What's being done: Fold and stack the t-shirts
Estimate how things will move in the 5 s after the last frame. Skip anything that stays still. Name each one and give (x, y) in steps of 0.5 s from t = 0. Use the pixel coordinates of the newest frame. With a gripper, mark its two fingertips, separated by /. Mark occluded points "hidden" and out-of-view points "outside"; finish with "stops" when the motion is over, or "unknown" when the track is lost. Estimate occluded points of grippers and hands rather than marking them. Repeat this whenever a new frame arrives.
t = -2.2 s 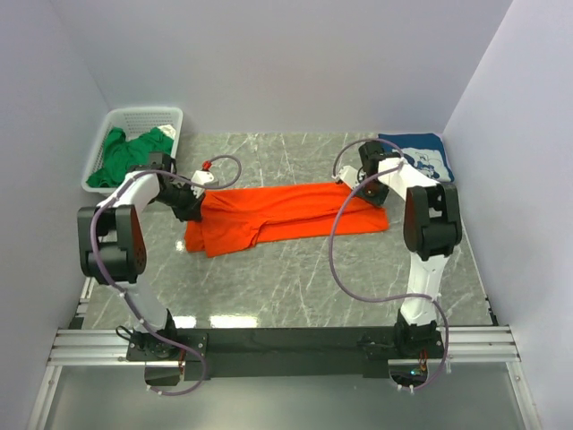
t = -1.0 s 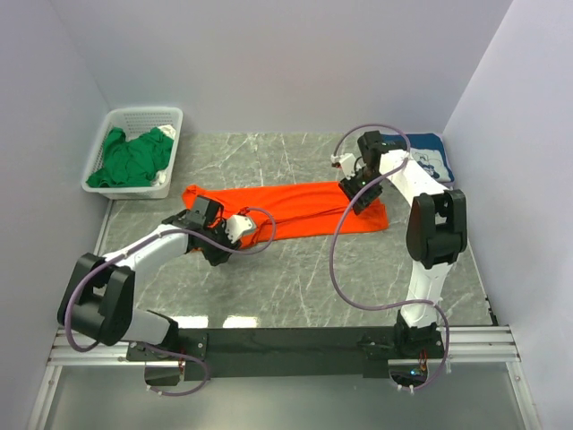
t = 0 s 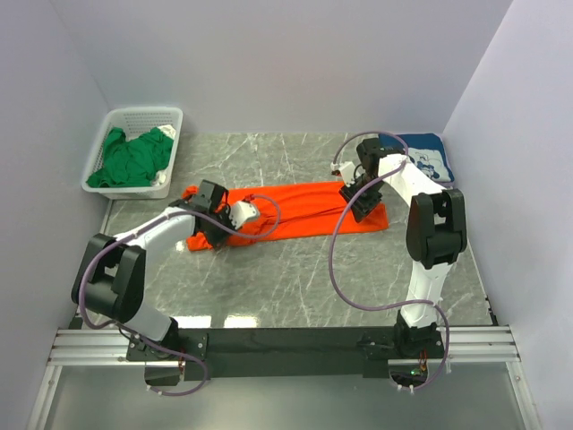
robot's left gripper: (224, 240)/(224, 240) (223, 208)/(223, 208) (218, 245)/(220, 250) (205, 241)/(210, 248) (206, 253)/(213, 257) (201, 250)/(209, 253) (207, 248)/(215, 251) (214, 248)/(214, 248) (219, 205)/(219, 205) (210, 188)/(216, 188) (198, 222)/(206, 223)
robot's right gripper: (356, 221)/(362, 216) (357, 224)/(363, 219) (358, 225)/(364, 219) (359, 227)/(365, 221) (359, 229)/(365, 223) (359, 230)/(365, 224) stops

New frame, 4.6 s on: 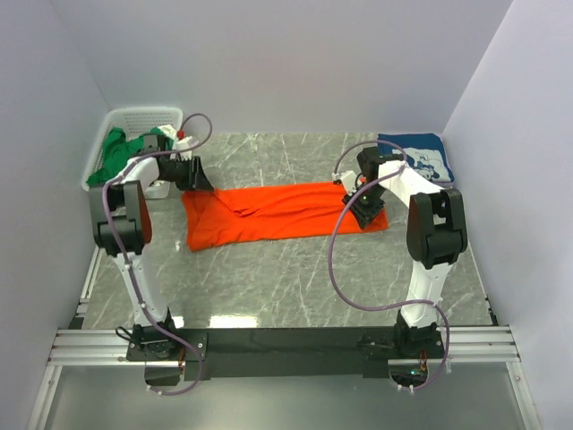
orange t-shirt: (283, 214) (283, 214) (286, 224) (287, 231) stops
robot's left gripper: (208, 189)/(214, 189) (198, 232)/(205, 233) (193, 245)/(200, 248) (197, 188)/(206, 189) (214, 200)/(220, 198) (220, 203)/(223, 202) (227, 193)/(227, 193) (232, 196)/(232, 196) (232, 196)/(232, 196) (231, 196)/(231, 196) (229, 200)/(229, 200)
robot's right gripper: (361, 229)/(366, 223) (365, 230)/(370, 225) (372, 249)/(375, 247) (351, 223)/(356, 219) (336, 221)/(341, 217) (335, 220)/(340, 216) (309, 218)/(311, 214) (253, 227)/(256, 218) (240, 231)/(242, 222) (247, 221)/(249, 212) (269, 204)/(274, 194)

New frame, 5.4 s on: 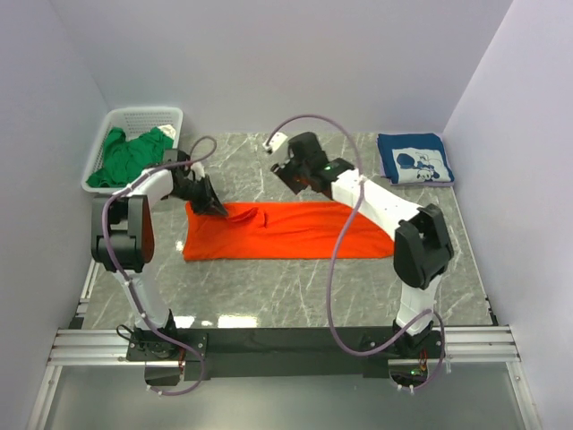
orange t-shirt: (287, 230) (287, 230) (287, 230) (287, 230) (287, 230) (290, 246) (294, 230) (287, 220) (284, 231) (281, 234) (275, 219)
robot's left gripper: (228, 215)/(228, 215) (226, 246)/(229, 244) (230, 216)/(231, 216) (256, 232)/(257, 232) (241, 206)/(247, 209) (224, 233)/(226, 233) (237, 190)/(239, 191) (223, 163)/(229, 164) (233, 175)/(238, 175) (251, 170)/(255, 170) (238, 146)/(250, 146)
robot's right gripper: (288, 183)/(296, 173) (319, 192)/(327, 184) (334, 221)/(339, 216) (337, 222)/(342, 218) (346, 218)/(350, 214) (352, 255)/(356, 251) (361, 249)/(365, 245) (351, 265)/(355, 261) (331, 316)/(332, 311) (323, 274)/(326, 269) (314, 253)/(318, 249)

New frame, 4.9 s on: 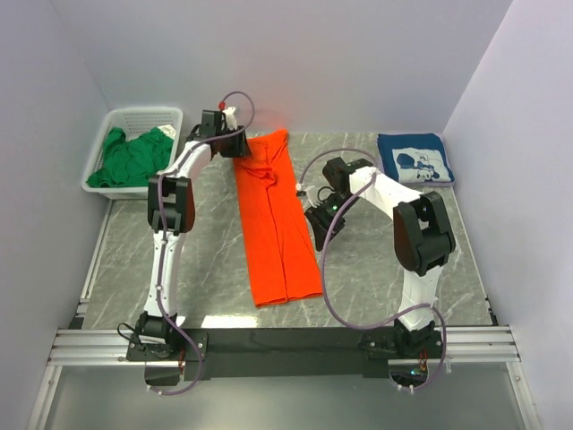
orange t-shirt: (275, 219) (275, 219) (273, 223) (272, 225) (272, 225) (272, 225) (271, 227) (270, 211) (269, 201) stops
robot's left gripper: (242, 152)/(252, 151) (215, 128)/(229, 132) (218, 221)/(227, 234) (249, 298)/(245, 317) (255, 302)/(251, 317) (255, 306)/(253, 312) (256, 308)/(256, 308) (246, 261)/(246, 261) (247, 222)/(247, 222) (247, 204)/(246, 209) (234, 198)/(236, 214)
robot's right gripper: (317, 251)/(321, 247) (307, 289)/(310, 285) (296, 299)/(299, 291) (315, 308)/(311, 285) (315, 314)/(307, 293) (309, 307)/(308, 304) (304, 303)/(304, 303) (303, 261)/(303, 261) (299, 222)/(299, 222) (295, 207)/(295, 202) (304, 202)/(304, 188)

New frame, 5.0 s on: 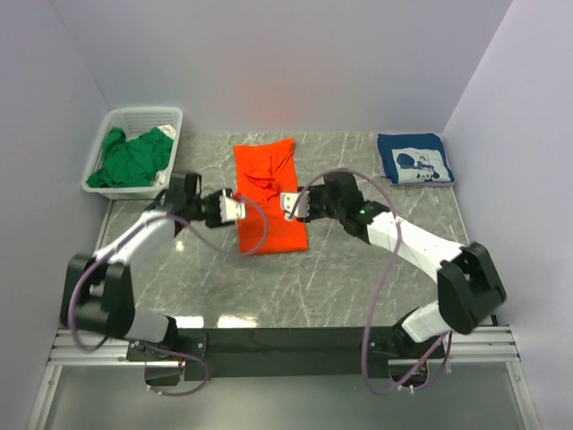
orange t-shirt: (269, 198) (269, 198) (270, 198) (270, 201) (276, 219) (280, 232) (280, 232) (280, 232) (280, 237) (278, 253) (278, 249)
robot's left gripper: (235, 204)/(236, 219) (248, 254)/(246, 270) (248, 254)/(248, 257) (247, 253)/(247, 253) (245, 264)/(245, 264) (255, 288)/(254, 298) (261, 291)/(259, 302) (258, 299)/(258, 299) (257, 296)/(257, 296) (254, 299)/(254, 299) (242, 248)/(242, 248)
robot's right gripper: (304, 204)/(304, 191) (304, 260)/(301, 247) (299, 248)/(299, 248) (301, 248)/(301, 248) (305, 263)/(305, 263) (311, 281)/(311, 281) (315, 288)/(315, 288) (314, 288)/(314, 288) (315, 289)/(315, 289) (319, 289)/(319, 289) (313, 250)/(313, 250)

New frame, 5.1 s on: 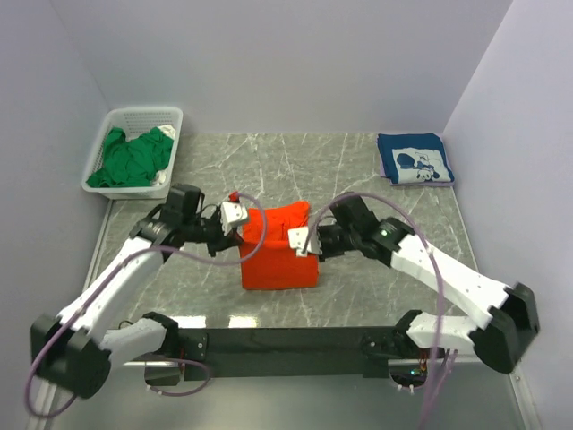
orange t-shirt: (278, 248) (278, 245) (278, 260) (278, 260) (278, 260) (278, 263) (278, 272) (278, 276) (277, 272) (276, 267) (276, 265)
robot's left gripper: (242, 243)/(242, 243) (246, 229)/(246, 229) (244, 249)/(244, 249) (238, 230)/(242, 237) (261, 238)/(262, 250) (270, 247)/(270, 254) (273, 261)/(273, 261) (272, 260)/(272, 260) (269, 252)/(269, 252) (272, 232)/(272, 232) (272, 232)/(272, 232)
robot's right gripper: (312, 245)/(312, 245) (302, 233)/(302, 233) (300, 254)/(300, 254) (292, 208)/(294, 201) (273, 219)/(275, 216) (272, 230)/(274, 228) (276, 250)/(278, 248) (271, 234)/(273, 232) (271, 243)/(272, 243) (271, 247)/(272, 247) (274, 234)/(275, 233)

